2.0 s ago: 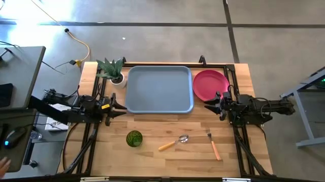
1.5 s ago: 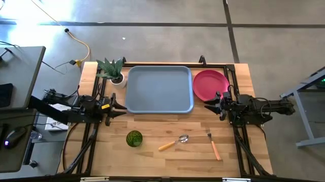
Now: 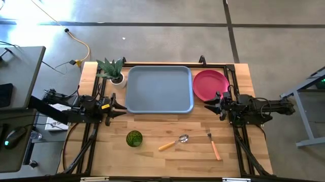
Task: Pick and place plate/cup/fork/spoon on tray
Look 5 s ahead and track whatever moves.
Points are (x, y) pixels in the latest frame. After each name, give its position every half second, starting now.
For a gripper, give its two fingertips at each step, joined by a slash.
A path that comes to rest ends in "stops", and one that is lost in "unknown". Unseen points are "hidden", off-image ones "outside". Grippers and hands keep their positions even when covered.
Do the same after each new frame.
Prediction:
robot's left gripper: (127, 110)/(127, 113) (127, 109)/(127, 112) (127, 107)/(127, 109) (124, 99)/(123, 102) (120, 93)/(120, 96) (121, 96)/(122, 99) (125, 109)/(125, 112) (127, 119)/(128, 122) (130, 126)/(131, 129) (131, 130)/(131, 133) (132, 131)/(133, 134)

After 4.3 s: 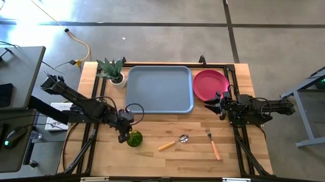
green cup: (134, 139) (134, 139) (133, 139) (137, 136) (143, 114) (147, 80) (140, 63) (138, 66) (139, 71) stops
robot's left gripper: (130, 129)/(131, 132) (131, 130)/(132, 133) (132, 131)/(133, 133) (134, 131)/(134, 131) (145, 111)/(145, 111) (145, 74)/(145, 75) (134, 57)/(134, 57) (134, 63)/(134, 63) (134, 68)/(134, 68) stops
robot's right gripper: (205, 106)/(204, 102) (205, 106)/(204, 102) (205, 106)/(204, 103) (205, 106)/(204, 103) (205, 106)/(204, 103) (205, 105)/(204, 102) (205, 100)/(205, 97) (205, 97)/(206, 94) stops

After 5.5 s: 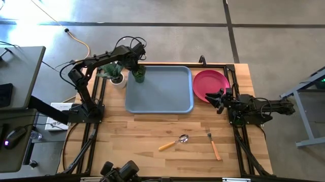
robot's left gripper: (133, 70)/(135, 70) (132, 69)/(134, 70) (133, 65)/(136, 67) (142, 54)/(145, 56) (152, 58)/(154, 61) (160, 73)/(161, 75) (168, 85)/(169, 88) (171, 93)/(172, 96) (166, 101)/(167, 104) (164, 101)/(165, 104) (160, 94)/(161, 97)
robot's right gripper: (205, 97)/(205, 94) (205, 97)/(205, 94) (205, 97)/(205, 94) (206, 96)/(206, 94) (213, 87)/(213, 84) (230, 75)/(230, 72) (229, 74)/(231, 71) (220, 91)/(223, 88) (214, 102)/(216, 99) (208, 103)/(211, 98) (202, 103)/(206, 98)

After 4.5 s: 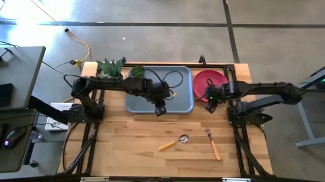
pink plate: (211, 86) (211, 86) (211, 86) (211, 86) (211, 86) (212, 86) (208, 83) (197, 78) (182, 80) (167, 82) (161, 85)
robot's left gripper: (164, 101)/(165, 104) (160, 95)/(161, 98) (158, 93)/(159, 96) (155, 93)/(156, 95) (150, 95)/(151, 98) (148, 93)/(149, 95) (146, 90)/(148, 93) (144, 88)/(145, 90) (134, 80)/(135, 82) (130, 77)/(132, 79) (130, 77)/(132, 79)
robot's right gripper: (209, 102)/(212, 98) (203, 103)/(206, 98) (201, 104)/(204, 100) (202, 103)/(203, 101) (204, 101)/(204, 101) (202, 99)/(202, 99) (198, 94)/(198, 94) (191, 86)/(191, 86) (183, 83)/(183, 83) (176, 94)/(176, 94) (174, 101)/(174, 101)

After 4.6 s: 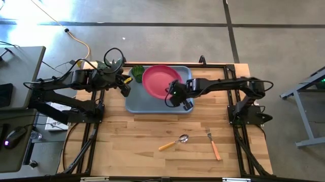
pink plate: (162, 82) (160, 86) (158, 90) stops
robot's right gripper: (175, 97)/(175, 97) (173, 102)/(173, 102) (171, 103)/(171, 103) (171, 104)/(171, 104) (171, 104)/(171, 103) (171, 102)/(170, 101) (181, 110)/(181, 108) (196, 121)/(196, 119) (206, 130)/(207, 129) (212, 136)/(215, 134) (211, 140)/(216, 137)

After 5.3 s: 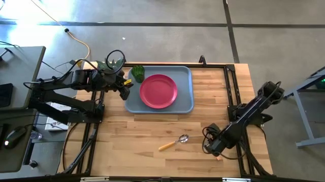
fork with orange handle: (213, 144) (213, 144) (213, 144) (213, 144) hidden hidden (179, 110) (180, 96) (181, 89) (181, 91) (181, 93)
robot's right gripper: (212, 143)/(216, 140) (211, 144)/(215, 142) (211, 145)/(214, 143) (212, 145)/(212, 145) (207, 148)/(207, 148) (192, 140)/(192, 140) (178, 115)/(179, 115) (178, 95)/(179, 95) (180, 89)/(180, 89) (180, 93)/(180, 93) (180, 94)/(180, 94)

